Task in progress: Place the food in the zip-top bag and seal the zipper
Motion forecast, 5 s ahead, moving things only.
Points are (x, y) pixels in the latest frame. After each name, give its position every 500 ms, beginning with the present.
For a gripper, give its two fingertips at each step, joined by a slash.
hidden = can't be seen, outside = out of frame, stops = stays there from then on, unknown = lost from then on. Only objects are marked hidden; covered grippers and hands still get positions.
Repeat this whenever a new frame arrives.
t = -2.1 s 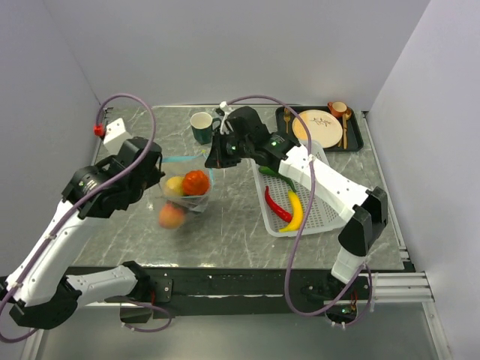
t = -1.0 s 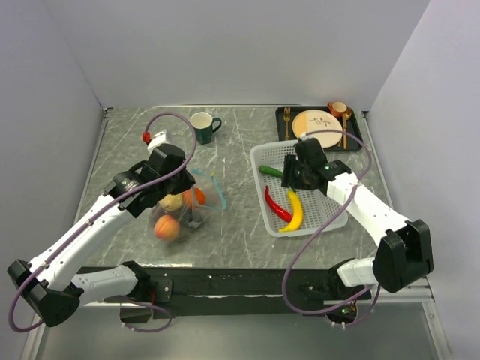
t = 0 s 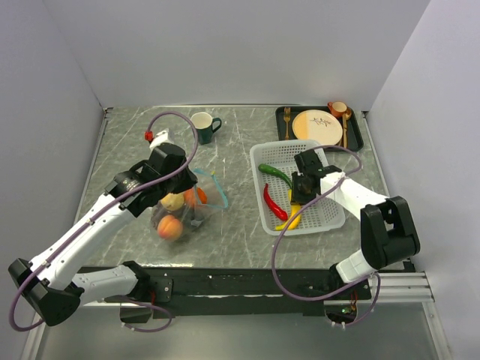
clear zip-top bag: (188, 204) (188, 204) (188, 204) (188, 204) (188, 204) (186, 205) (179, 207) (182, 206) (187, 200) (190, 195) (194, 194)
yellow banana: (293, 211) (303, 195) (277, 178) (249, 173) (225, 182) (216, 194) (211, 202) (211, 204) (211, 197) (216, 186) (222, 186)
peach: (170, 228) (170, 228) (170, 228) (170, 228) (170, 228) (167, 227) (159, 224) (160, 222) (165, 217) (167, 212) (172, 213)
orange fruit: (195, 197) (195, 197) (195, 197) (195, 197) (195, 197) (196, 200) (195, 203) (196, 202) (199, 195) (202, 192) (204, 189)
round yellow fruit: (173, 200) (173, 200) (173, 200) (173, 200) (173, 200) (173, 200) (172, 199) (174, 197) (177, 192) (179, 188) (183, 187)
robot's right gripper: (294, 203)/(300, 203) (305, 182)/(312, 184) (279, 166)/(286, 167) (246, 161)/(253, 162) (225, 168)/(232, 169) (216, 182)/(223, 182) (210, 191)/(217, 189) (210, 198)/(217, 197) (215, 185)/(222, 186) (224, 174)/(232, 175) (234, 171)/(241, 172)

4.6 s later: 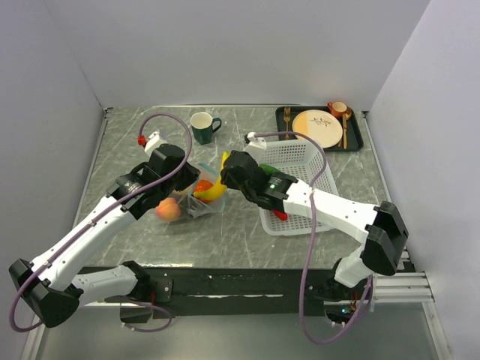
clear zip-top bag: (191, 194) (195, 194) (198, 195) (197, 194) (198, 194) (200, 193) (199, 193) (201, 190) (208, 179) (216, 169) (205, 180)
yellow banana: (217, 184) (224, 187) (217, 189) (211, 199) (213, 196) (217, 191) (218, 191) (217, 188) (216, 177) (215, 166) (203, 182)
peach: (168, 210) (173, 214) (177, 214) (177, 215) (179, 215) (184, 216) (184, 216) (190, 213) (212, 204) (234, 194) (206, 207)
orange fruit: (203, 191) (205, 188) (206, 187) (208, 187) (208, 187) (209, 184) (209, 184) (210, 182) (217, 171) (223, 161) (211, 174)
robot's left gripper: (198, 171)/(198, 171) (197, 171)/(198, 171) (200, 170)/(200, 170) (200, 170)/(200, 170) (199, 169)/(199, 169) (198, 169)/(198, 169) (197, 169)/(197, 169) (196, 169)/(196, 169) (196, 170)/(196, 170) (183, 168)/(183, 168) (167, 158)/(167, 158)
robot's right gripper: (224, 171)/(231, 173) (235, 171)/(243, 172) (224, 170)/(231, 172) (217, 191)/(217, 191) (226, 180)/(232, 180) (230, 181)/(238, 181) (230, 188)/(239, 188) (235, 182)/(244, 182) (231, 191)/(231, 191) (213, 148)/(213, 148) (206, 174)/(206, 174)

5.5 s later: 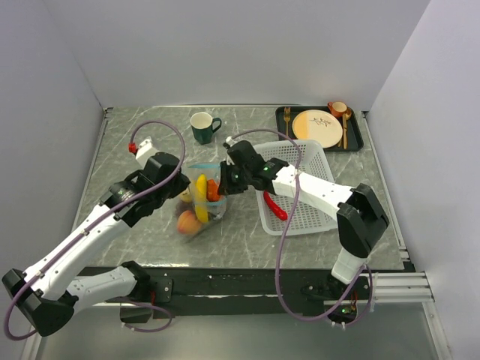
clear zip-top bag: (199, 199) (202, 198) (204, 197) (205, 198) (206, 198) (206, 198) (206, 198) (207, 198) (208, 198) stops
yellow banana: (201, 199) (203, 198) (204, 198) (205, 198) (207, 199) (207, 199) (207, 199) (208, 199) (210, 199) (214, 200) (216, 199)
green pepper: hidden (277, 174) (277, 174) (277, 174) (277, 174) (278, 173) (280, 170) (269, 172) (243, 186) (238, 188) (234, 183)
peach: (189, 223) (191, 222) (192, 222) (192, 222) (193, 221) (193, 221) (193, 221) (193, 221) (195, 221) (198, 222) (202, 223)
orange fruit: (211, 191) (213, 189) (214, 190) (215, 190) (216, 190) (216, 191) (216, 191) (217, 191) (219, 191) (223, 192) (225, 192)
round yellow fruit: (188, 192) (189, 192) (189, 191) (190, 191) (191, 191) (191, 191) (191, 191) (193, 191) (195, 191) stops
robot's left gripper: (186, 178)/(186, 178) (195, 174)/(195, 174) (200, 173)/(200, 173) (201, 173)/(201, 173) (203, 173)/(203, 173) (204, 173)/(204, 173) (204, 174)/(204, 174) (207, 173)/(207, 173) (213, 173)/(213, 173) (228, 178)/(228, 178) (228, 178)/(229, 178)
robot's right gripper: (219, 192)/(221, 192) (248, 171)/(261, 170) (280, 179)/(296, 182) (278, 178)/(294, 180) (275, 176)/(289, 177) (278, 180)/(287, 181) (282, 184)/(286, 184) (277, 174)/(282, 174) (246, 195)/(250, 194) (243, 198)/(248, 196) (231, 186)/(235, 185)

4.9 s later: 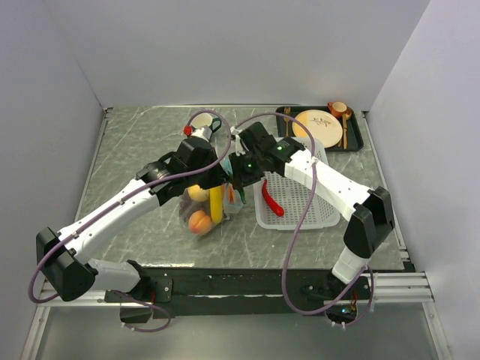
clear zip-top bag: (211, 198) (213, 198) (217, 196) stops
red chili pepper: (271, 200) (271, 200) (271, 200) (271, 200) (271, 200) (271, 200) (271, 200) (268, 187) (256, 170) (247, 195) (240, 200)
robot's left gripper: (229, 179)/(229, 179) (226, 178)/(226, 178) (220, 172)/(220, 172) stops
robot's right gripper: (234, 187)/(239, 185) (221, 187)/(226, 187) (225, 188)/(242, 185) (252, 174)/(272, 172) (265, 203)/(285, 201) (264, 210)/(282, 208) (270, 209)/(277, 208) (270, 196)/(277, 196) (257, 182)/(263, 181) (250, 208)/(254, 206) (241, 208)/(245, 206)

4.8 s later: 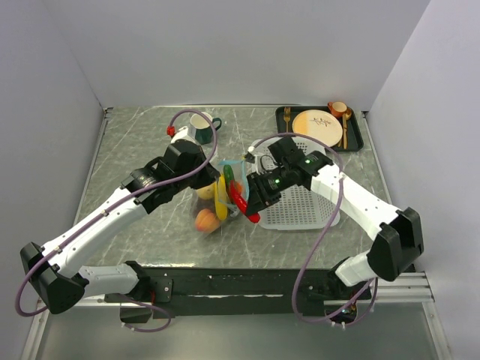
clear zip-top bag: (219, 194) (219, 196) (220, 196) (221, 196) (221, 196) (221, 196) (221, 196) (222, 197) (225, 199) (228, 195) (230, 191)
yellow banana: (220, 198) (220, 200) (220, 201) (220, 201) (220, 201) (220, 201) (220, 201) (223, 201) (230, 200) (232, 197) (230, 196)
green pepper: (230, 182) (234, 182) (235, 182) hidden (236, 181) (236, 181) (237, 181) (239, 183) (243, 186) (245, 183) (243, 179)
red chili pepper: (242, 203) (236, 194) (232, 189) (232, 190) (233, 189) (233, 189) (234, 189) (237, 190) (243, 192) (245, 190) (237, 189)
peach: (207, 220) (206, 221) (205, 221) (205, 221) (205, 221) (205, 221) (205, 221) (209, 221) (217, 222) (220, 220) (221, 217)
round yellow fruit: (205, 190) (206, 190) (206, 190) (206, 190) (206, 190) (206, 190) (207, 190) (208, 190) (211, 191) (213, 189) (215, 184)
robot's left gripper: (218, 174)/(218, 174) (220, 175)/(220, 175) (223, 178)/(223, 178) (222, 178)/(223, 178) (220, 176)/(220, 176) (220, 176)/(220, 176) (221, 176)/(221, 176) (224, 178)/(224, 178) (237, 193)/(240, 192) (228, 186)/(246, 183) (208, 176)/(220, 172)
robot's right gripper: (246, 214)/(250, 212) (235, 200)/(239, 198) (232, 192)/(237, 191) (225, 200)/(237, 196) (242, 174)/(260, 171) (244, 166)/(255, 169) (243, 171)/(252, 173) (244, 168)/(245, 169) (246, 164)/(247, 164) (248, 162)/(249, 162) (249, 160)/(249, 160)

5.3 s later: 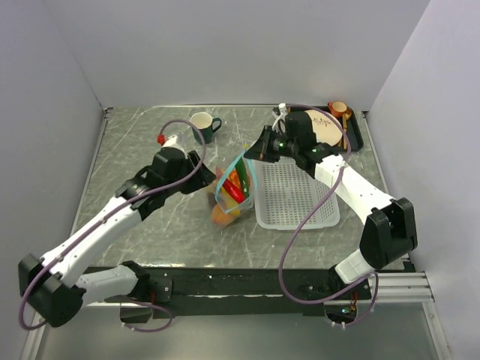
clear zip-top bag: (232, 187) (231, 184) (230, 181) (230, 180) (230, 180) (230, 180) (223, 185) (214, 192) (209, 199) (211, 203) (213, 207)
yellow banana: (229, 195) (229, 190) (229, 185) (229, 184) (229, 184) (229, 184) (220, 186) (210, 191) (205, 198) (206, 201) (208, 204)
green pepper: (242, 176) (239, 173) (235, 170) (235, 169) (235, 169) (235, 169) (233, 176) (229, 187) (223, 200) (223, 203) (223, 207)
red chili pepper: (232, 189) (229, 184) (226, 180) (226, 178) (226, 178) (226, 178) (217, 180) (208, 183) (206, 186) (208, 190) (209, 193)
peach: (222, 214) (223, 210) (225, 206) (225, 205) (225, 205) (225, 205) (209, 206) (190, 208) (181, 212) (183, 214) (185, 215)
orange fruit: (238, 180) (238, 177) (239, 173) (239, 173) (239, 173) (239, 173) (235, 181) (229, 194) (223, 206) (223, 210) (223, 215)
round yellow fruit: (216, 180) (217, 178) (218, 177) (218, 176) (218, 176) (218, 176) (213, 176) (205, 177) (201, 182) (204, 186) (208, 189)
robot's left gripper: (203, 181)/(215, 176) (197, 204)/(208, 198) (211, 209)/(222, 202) (212, 200)/(220, 195) (211, 201)/(220, 195) (211, 202)/(220, 196) (212, 191)/(213, 191) (198, 183)/(198, 183) (196, 195)/(196, 195) (199, 200)/(199, 200) (201, 203)/(201, 203)
robot's right gripper: (245, 155)/(246, 155) (245, 149)/(245, 150) (244, 147)/(245, 147) (244, 147)/(245, 147) (244, 147)/(245, 147) (244, 146)/(245, 147) (244, 147)/(245, 147) (242, 141)/(242, 141) (252, 168)/(262, 172) (247, 200)/(257, 207) (251, 184)/(256, 195)

